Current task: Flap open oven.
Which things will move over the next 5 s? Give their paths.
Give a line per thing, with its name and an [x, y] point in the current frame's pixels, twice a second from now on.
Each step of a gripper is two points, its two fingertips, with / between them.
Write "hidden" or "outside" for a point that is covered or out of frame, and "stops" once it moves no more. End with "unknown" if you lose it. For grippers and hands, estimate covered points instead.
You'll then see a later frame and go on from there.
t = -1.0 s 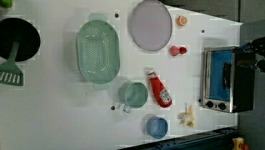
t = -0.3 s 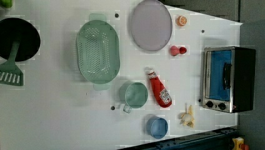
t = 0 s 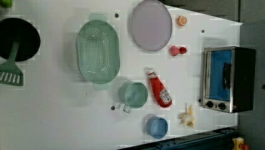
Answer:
blue-tinted toaster oven door: [220, 75] [220, 75] [220, 75] [220, 75] [220, 75] [220, 75] [220, 75] [219, 75] [218, 75] [212, 75] [204, 75]
robot gripper: outside [245, 96]/[247, 93] [240, 87]/[240, 84] [238, 83]/[238, 81] [235, 79]/[236, 78] [231, 78]/[233, 77] [228, 77]/[230, 77] [224, 76]/[227, 76] [220, 75]/[224, 75] [208, 75]/[211, 75] [194, 76]/[197, 76]

